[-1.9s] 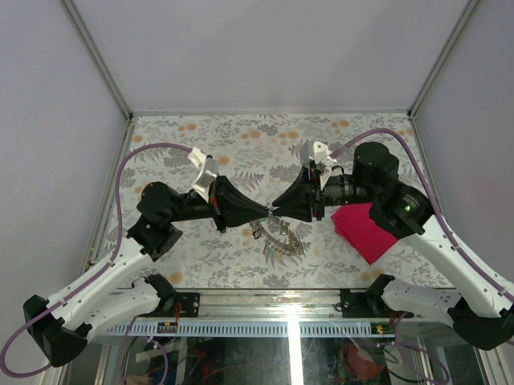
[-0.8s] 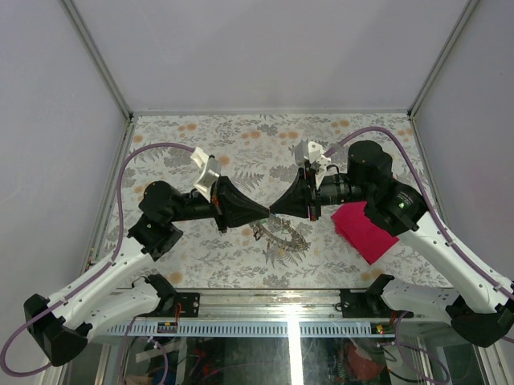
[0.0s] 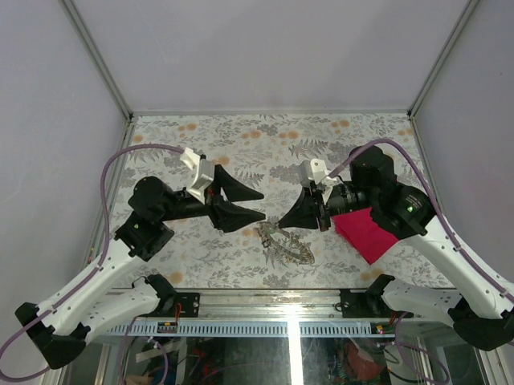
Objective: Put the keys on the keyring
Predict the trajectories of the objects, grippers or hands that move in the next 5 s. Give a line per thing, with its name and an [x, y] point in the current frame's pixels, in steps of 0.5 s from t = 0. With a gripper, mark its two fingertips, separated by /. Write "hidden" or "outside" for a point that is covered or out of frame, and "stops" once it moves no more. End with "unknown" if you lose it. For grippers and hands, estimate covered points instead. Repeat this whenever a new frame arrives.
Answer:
large metal keyring with tagged keys: [285, 243] [286, 246] [287, 250] [288, 253] [287, 254] [289, 255] [291, 258] [292, 261] [294, 261] [290, 263] [290, 257]
robot's left gripper: [265, 197]/[266, 214] [273, 208]/[271, 222] [280, 222]/[276, 233] [287, 230]/[281, 242] [286, 234]/[281, 244] [283, 237]/[278, 246] [281, 239]/[277, 246] [282, 237]/[278, 244] [284, 238]/[280, 246] [283, 243]/[282, 245] [282, 241]/[281, 241]
robot's right gripper: [279, 224]/[279, 224] [284, 235]/[284, 235] [283, 236]/[283, 236] [281, 235]/[281, 235] [282, 237]/[282, 237] [282, 238]/[282, 238] [283, 242]/[283, 242] [284, 244]/[284, 244] [282, 243]/[282, 243] stops

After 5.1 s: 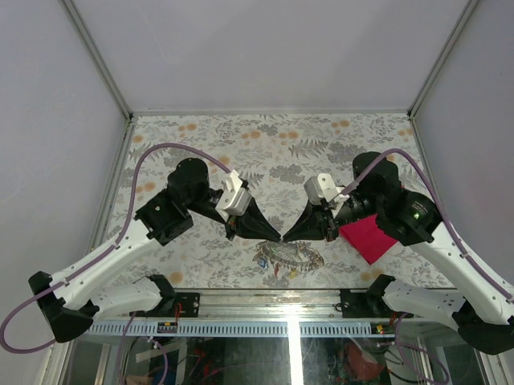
large metal keyring with tagged keys: [290, 255] [291, 253] [291, 241] [286, 227] [283, 217] [279, 215] [273, 218] [271, 220] [276, 221] [279, 223] [273, 230]
robot's left gripper: [280, 239]/[280, 240] [277, 233]/[277, 234] [276, 218]/[276, 218] [270, 199]/[270, 200] [266, 188]/[266, 189] [265, 187]/[266, 190] [257, 185]/[259, 190] [260, 190]/[263, 198] [266, 193]/[268, 203] [274, 201]/[274, 202] [274, 211]/[274, 212]
robot's right gripper: [283, 238]/[283, 238] [285, 233]/[285, 233] [284, 217]/[284, 217] [280, 199]/[280, 199] [276, 184]/[276, 184] [274, 176]/[274, 176] [274, 178]/[274, 178] [274, 189]/[274, 189] [273, 196]/[273, 196] [273, 197]/[273, 197] [284, 206]/[285, 195]

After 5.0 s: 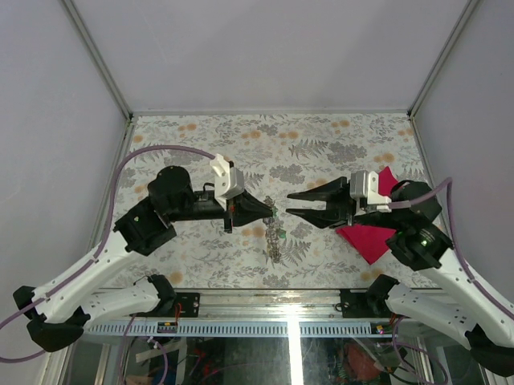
large metal keyring with tagged keys: [273, 230] [268, 240] [265, 241] [264, 242] [264, 242] [266, 242] [267, 240] [269, 239] [269, 238] [269, 236] [267, 233]
robot's left gripper: [274, 212]/[274, 212] [271, 218]/[271, 218] [268, 224]/[268, 225] [268, 225]/[268, 226] [267, 225]/[267, 226] [262, 221]/[262, 228] [263, 215]/[265, 225] [264, 208]/[266, 216] [267, 211]/[269, 218] [270, 215]/[270, 216] [268, 215]/[268, 215]
robot's right gripper: [285, 207]/[287, 195] [278, 224]/[278, 211] [272, 227]/[271, 215] [268, 226]/[267, 220] [267, 223]/[267, 223] [269, 224]/[269, 224] [268, 218]/[268, 218] [268, 214]/[268, 214] [269, 211]/[269, 211] [269, 213]/[269, 213] [286, 208]/[290, 194]

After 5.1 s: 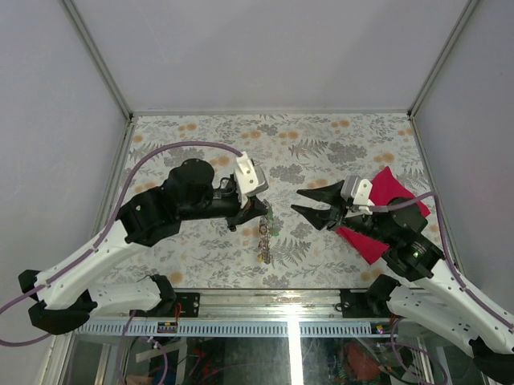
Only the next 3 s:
large metal keyring with tagged keys: [266, 233] [264, 228] [263, 215] [261, 204] [258, 199] [256, 194] [256, 194]
robot's left gripper: [269, 211]/[269, 211] [263, 209]/[263, 209] [257, 204]/[257, 204] [262, 183]/[263, 183] [254, 174]/[255, 174] [238, 155]/[245, 156] [193, 147]/[217, 144]
robot's right gripper: [290, 204]/[296, 191] [295, 204]/[303, 191] [296, 203]/[306, 191] [303, 207]/[316, 197] [299, 214]/[323, 202] [301, 211]/[325, 199] [323, 197]/[353, 187]

